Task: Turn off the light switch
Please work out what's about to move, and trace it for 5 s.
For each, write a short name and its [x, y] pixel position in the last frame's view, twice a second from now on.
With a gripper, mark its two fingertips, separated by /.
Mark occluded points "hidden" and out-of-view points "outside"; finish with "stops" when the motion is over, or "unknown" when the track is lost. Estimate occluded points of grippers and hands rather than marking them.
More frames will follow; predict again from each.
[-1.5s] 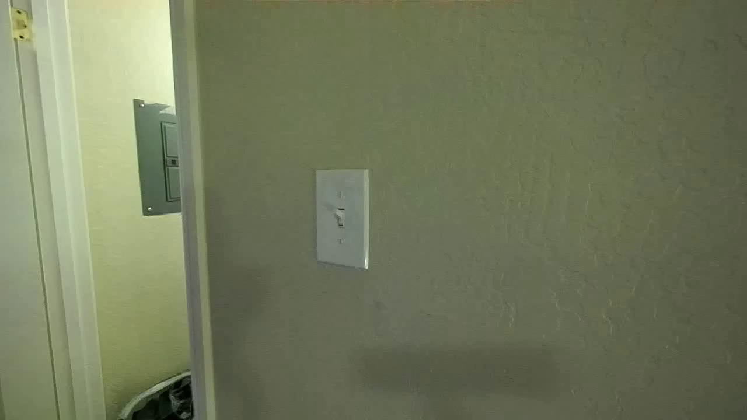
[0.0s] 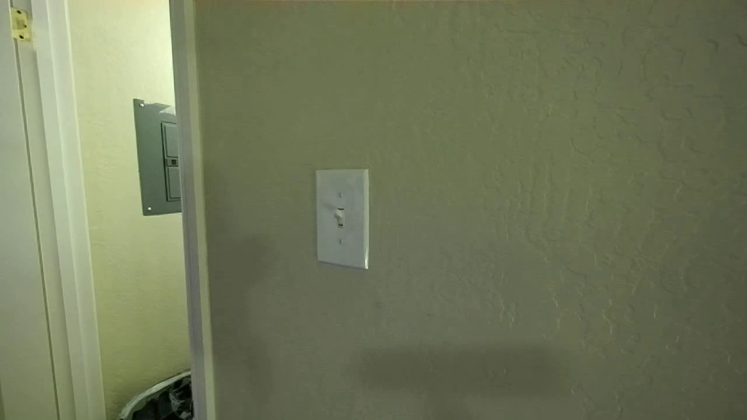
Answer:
black robot gripper: outside outside [177, 292]/[138, 264] [217, 270]/[171, 248] [283, 235]/[226, 222] [336, 207]/[275, 203] [338, 210]/[296, 207] [339, 213]/[318, 211] [339, 216]/[330, 215] [338, 221]/[328, 219] [332, 232]/[324, 229]

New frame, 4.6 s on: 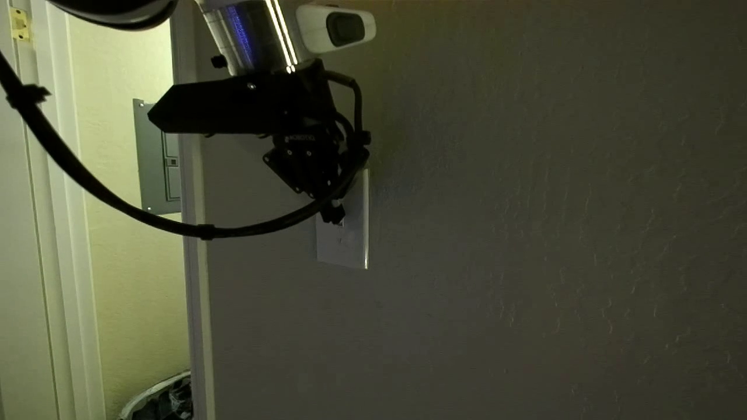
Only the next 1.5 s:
black robot gripper: [337, 222]/[328, 219] [328, 237]/[320, 234] [278, 284]/[267, 281] [194, 309]/[168, 301]

